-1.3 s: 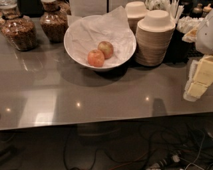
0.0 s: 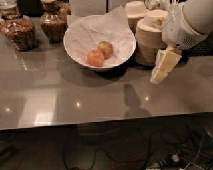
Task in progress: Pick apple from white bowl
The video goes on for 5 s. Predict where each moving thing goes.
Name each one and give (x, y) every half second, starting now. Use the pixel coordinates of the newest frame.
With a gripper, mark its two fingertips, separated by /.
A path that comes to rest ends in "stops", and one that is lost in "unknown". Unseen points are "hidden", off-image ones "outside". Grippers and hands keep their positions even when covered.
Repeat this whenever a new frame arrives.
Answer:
robot gripper: (153, 82)/(150, 24) (136, 70)/(127, 17) (123, 60)/(110, 10) (124, 58)/(110, 7) (121, 52)/(106, 7) (116, 46)/(100, 12) (109, 47)/(98, 24) (110, 52)/(98, 28) (111, 55)/(98, 33) (112, 57)/(99, 38) (110, 58)/(99, 43)

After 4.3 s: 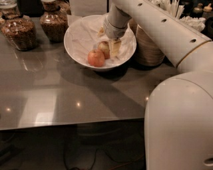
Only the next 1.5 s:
robot gripper: (112, 57)/(99, 36) (110, 58)/(99, 41) (111, 58)/(101, 44) (112, 59)/(103, 44)

